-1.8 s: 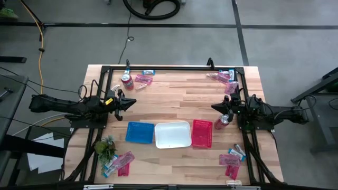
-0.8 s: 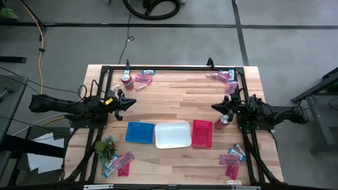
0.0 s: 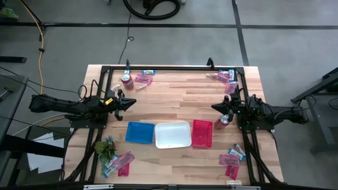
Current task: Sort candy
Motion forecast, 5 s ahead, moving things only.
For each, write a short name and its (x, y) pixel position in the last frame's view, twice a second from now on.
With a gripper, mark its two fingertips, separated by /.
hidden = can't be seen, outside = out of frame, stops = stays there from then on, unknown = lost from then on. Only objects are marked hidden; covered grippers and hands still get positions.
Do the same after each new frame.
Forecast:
robot's right gripper: (211, 106)/(211, 106) (211, 106)/(211, 106) (211, 106)/(211, 106) (211, 106)/(211, 106) (218, 88)/(218, 88) (214, 81)/(214, 81) (201, 75)/(206, 74) (209, 75)/(216, 75) (210, 75)/(217, 75) (212, 78)/(217, 73) (212, 78)/(215, 71)

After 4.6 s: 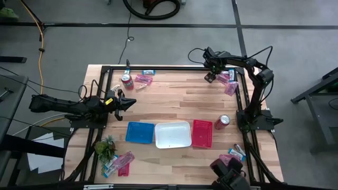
white wrapped candy: hidden hidden (202, 73) (193, 74) (186, 101) hidden hidden hidden (210, 149) (206, 146) hidden
robot's right gripper: (212, 77)/(217, 72) (212, 79)/(215, 73) (209, 76)/(209, 75) (193, 75)/(193, 75) (189, 104)/(189, 103) (202, 131)/(202, 131) (215, 145)/(215, 145) (215, 144)/(215, 144) (212, 152)/(212, 152) (211, 152)/(211, 152) (205, 139)/(205, 139)

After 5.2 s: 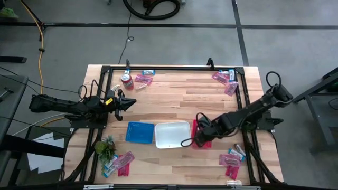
pale pink candy packet: (229, 160) (229, 160) (229, 160) (229, 160) (229, 160) hidden hidden hidden (215, 151) (199, 146) (184, 142)
blue and white candy bar: (237, 154) (237, 154) (237, 154) hidden hidden hidden hidden hidden (230, 143) stops
robot's right gripper: (202, 136)/(202, 136) (202, 139)/(207, 136) (220, 162)/(224, 156) (226, 161)/(229, 154) (227, 161)/(229, 154) (224, 169)/(225, 163) (226, 167)/(227, 161) (223, 158)/(223, 157) (206, 152)/(206, 152) (175, 140)/(175, 140) (176, 139)/(176, 138)

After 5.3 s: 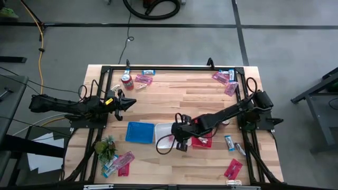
white wrapped candy: (141, 87) (141, 87) (141, 87) (141, 87) (141, 87) hidden hidden hidden (189, 123) (202, 133) (202, 137)
robot's left gripper: (136, 101)/(136, 101) (136, 101)/(136, 101) (133, 88)/(133, 88) (145, 77)/(147, 80) (146, 81)/(149, 84) (143, 83)/(146, 87) (148, 85)/(148, 85) (164, 101)/(164, 101) (196, 123)/(196, 123) (202, 130)/(202, 130) (197, 125)/(198, 131)
robot's right gripper: (175, 138)/(176, 133) (185, 123)/(186, 115) (194, 104)/(196, 97) (194, 91)/(197, 86) (194, 88)/(198, 85) (194, 89)/(197, 85) (194, 92)/(197, 87) (200, 92)/(202, 86) (200, 95)/(200, 89) (199, 89)/(200, 83) (199, 90)/(200, 84)

